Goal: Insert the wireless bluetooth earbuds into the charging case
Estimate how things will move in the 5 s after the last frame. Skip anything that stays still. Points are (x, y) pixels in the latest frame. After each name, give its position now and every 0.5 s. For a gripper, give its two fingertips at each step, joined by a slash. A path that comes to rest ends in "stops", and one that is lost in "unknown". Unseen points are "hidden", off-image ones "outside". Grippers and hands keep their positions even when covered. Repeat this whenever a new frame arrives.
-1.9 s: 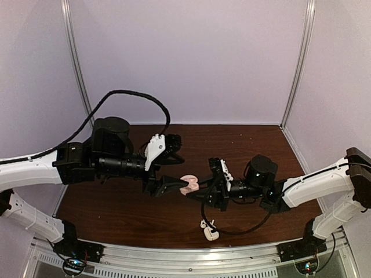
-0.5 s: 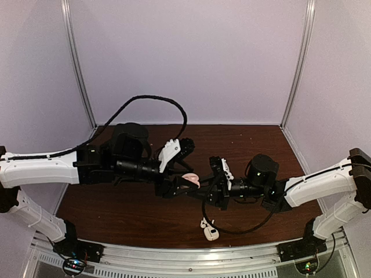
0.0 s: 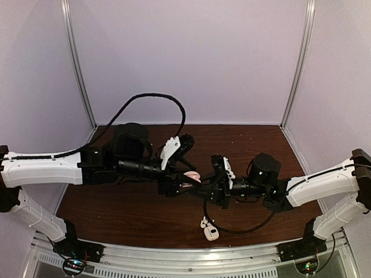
pink charging case: (191, 180) (191, 181) (191, 182) (190, 182) (191, 181) (193, 183) (194, 188) (196, 193) (196, 194) (196, 193) hidden
robot's left gripper: (195, 169)/(200, 185) (197, 168)/(204, 184) (197, 167)/(203, 185) (195, 165)/(201, 187) (192, 166)/(196, 198) (179, 155)/(180, 179) (195, 195)/(192, 205) (198, 205)/(195, 211) (197, 200)/(195, 209) (200, 200)/(196, 212) (201, 194)/(197, 210)
robot's right gripper: (188, 191)/(188, 185) (188, 192)/(188, 187) (188, 193)/(188, 187) (188, 193)/(188, 187) (189, 189)/(189, 183) (192, 194)/(192, 188) (195, 204)/(194, 198) (195, 205)/(194, 200) (195, 208)/(193, 202) stops

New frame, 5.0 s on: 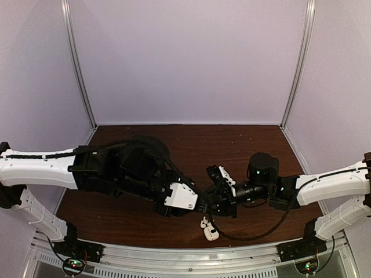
pink charging case: hidden (197, 193) (204, 177) (208, 171) (210, 170) (210, 170) (209, 172) (209, 174) (210, 174) (209, 176) (210, 173)
robot's left gripper: (201, 194)/(197, 210) (196, 178)/(193, 201) (187, 151)/(201, 180) (191, 151)/(208, 177) (190, 149)/(208, 173) (193, 149)/(211, 173) (196, 152)/(213, 175) (201, 153)/(217, 176) (205, 151)/(220, 174) (210, 157)/(222, 181) (207, 158)/(215, 186)
robot's right gripper: (194, 210)/(193, 204) (195, 203)/(194, 198) (204, 185)/(205, 179) (206, 180)/(208, 174) (206, 181)/(207, 175) (205, 181)/(207, 175) (205, 183)/(206, 177) (204, 185)/(206, 179) (205, 186)/(206, 180) (205, 186)/(206, 180) (206, 181)/(208, 175)

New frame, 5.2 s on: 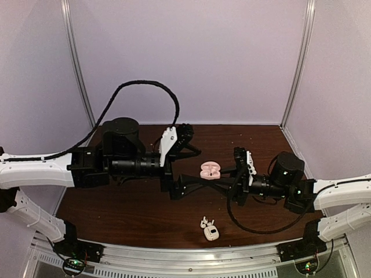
pink charging case: (210, 171) (210, 175) (209, 179) (209, 180) (209, 180) (225, 171) (240, 163) (245, 162) (250, 159) stops
white earbud: (203, 224) (203, 224) (203, 224) (203, 224) (203, 224) (203, 224) (203, 224) hidden hidden hidden (195, 214)
robot's left gripper: (201, 153)/(209, 183) (203, 176)/(203, 199) (209, 179)/(209, 202) (209, 178)/(209, 202) (210, 180)/(210, 204) (195, 160)/(198, 187) (201, 211)/(200, 226) (218, 226)/(215, 241) (220, 228)/(218, 239) (201, 219)/(200, 229) (195, 214)/(196, 224)
robot's right gripper: (207, 181)/(208, 175) (206, 186)/(207, 180) (205, 189)/(206, 182) (205, 190)/(205, 183) (205, 190)/(205, 184) (211, 189)/(212, 183) (235, 171)/(237, 167) (241, 168)/(244, 166) (245, 165)/(247, 163) stops

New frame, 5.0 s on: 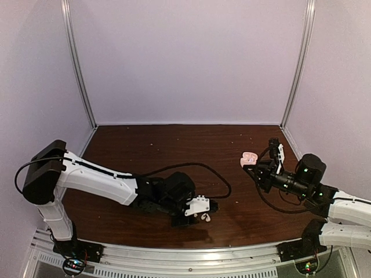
white earbud: (203, 217) hidden hidden (204, 211) (204, 210) (205, 204) hidden hidden hidden (205, 204) hidden
robot's left gripper: (198, 214)/(198, 223) (209, 211)/(209, 224) (209, 211)/(207, 225) (203, 201)/(201, 213) (203, 198)/(202, 211) (204, 192)/(207, 204) (216, 205)/(218, 217) (209, 210)/(212, 222) (217, 218)/(217, 230) (206, 229)/(204, 240) (214, 206)/(214, 219)

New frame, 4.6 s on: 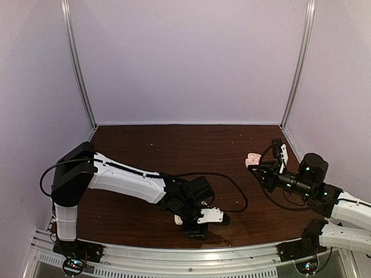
robot's left gripper: (206, 228)/(204, 240) (215, 205)/(215, 217) (212, 215)/(211, 224) (206, 226)/(204, 235) (195, 219)/(196, 228) (203, 206)/(210, 212) (201, 212)/(208, 217) (207, 216)/(212, 221) (208, 219)/(213, 227) (202, 216)/(207, 226) (200, 219)/(205, 227)

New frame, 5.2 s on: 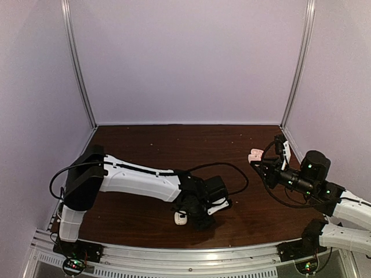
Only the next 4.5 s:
pink charging case: (256, 156) (258, 156) (258, 156) (256, 155) (253, 153) (243, 154) (237, 154) (241, 158) stops
pink earbud: hidden hidden hidden hidden (200, 168) (189, 191) (188, 203) stops
robot's left gripper: (203, 220)/(208, 228) (208, 221)/(211, 227) (208, 221)/(210, 224) (203, 212)/(204, 215) (200, 162)/(203, 165) (195, 135)/(199, 142) (181, 164)/(187, 170) (176, 200)/(181, 206) (185, 199)/(190, 206) (186, 201)/(189, 206)
robot's right gripper: (252, 162)/(254, 161) (253, 162)/(256, 160) (254, 162)/(256, 160) (252, 163)/(255, 161) (249, 160)/(251, 157) (232, 170)/(233, 164) (234, 160)/(236, 156) (237, 166)/(238, 162) stops

